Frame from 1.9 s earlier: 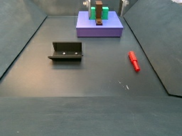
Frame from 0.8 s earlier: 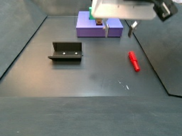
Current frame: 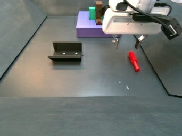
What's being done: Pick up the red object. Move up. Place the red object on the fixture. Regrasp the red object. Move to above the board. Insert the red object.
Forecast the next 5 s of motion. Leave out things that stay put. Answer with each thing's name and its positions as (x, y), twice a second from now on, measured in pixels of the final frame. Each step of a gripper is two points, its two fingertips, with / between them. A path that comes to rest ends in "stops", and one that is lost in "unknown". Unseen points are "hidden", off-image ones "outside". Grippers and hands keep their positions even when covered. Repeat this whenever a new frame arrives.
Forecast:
red cylindrical peg: (134, 61) (134, 61) (134, 61) (134, 61) (134, 61) (134, 61) (135, 59) (137, 56) (139, 52) (131, 46) (120, 41)
gripper: (115, 48)/(135, 48) (118, 51)/(137, 51) (118, 54)/(137, 54) (120, 55)/(138, 55) (123, 56)/(135, 56) (126, 56)/(134, 56) (125, 56)/(133, 56) (126, 56)/(134, 56) (129, 47)/(138, 46) (121, 39)/(131, 39) (112, 33)/(122, 32)

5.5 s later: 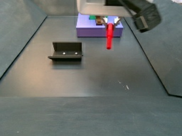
red cylindrical peg: (109, 36) (99, 32) (91, 30) (83, 29) (75, 34) (68, 38) (63, 43) (64, 44) (66, 44) stops
gripper: (103, 28)/(113, 29) (94, 23)/(104, 25) (88, 21)/(97, 23) (80, 20)/(89, 22) (73, 27)/(81, 29) (65, 28)/(73, 30) (59, 35)/(67, 36) (60, 36)/(69, 37) (61, 35)/(70, 36) (55, 35)/(75, 37) (57, 34)/(78, 39)

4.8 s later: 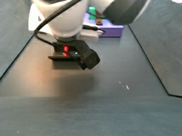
gripper: (57, 38)/(77, 41) (54, 31)/(77, 35) (53, 32)/(76, 32) (47, 26)/(70, 27) (50, 25)/(72, 27) (51, 25)/(71, 25) (50, 23)/(73, 24) (51, 31)/(72, 32) (53, 36)/(73, 37) (59, 36)/(68, 37) (58, 36)/(67, 36)

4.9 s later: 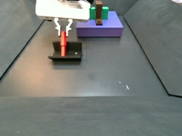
red cylindrical peg: (63, 44) (63, 44) (61, 41) (56, 16) (52, 0) hidden hidden hidden hidden (94, 2) (94, 5)
gripper: (58, 36)/(67, 36) (58, 36)/(68, 37) (58, 36)/(68, 36) outside/(62, 0) outside outside outside outside outside outside outside

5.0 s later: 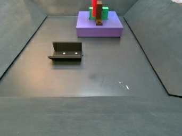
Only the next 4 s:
red cylindrical peg: (94, 5) (96, 8) (99, 9) (100, 10) (100, 10) (100, 10) (99, 10) (99, 14) (98, 18)
gripper: outside (91, 1)/(99, 1) (95, 2)/(103, 2) (95, 3)/(103, 3) (95, 3)/(103, 3) (95, 3)/(103, 3) (95, 3)/(102, 3) (94, 7)/(102, 7) (93, 10)/(101, 10)

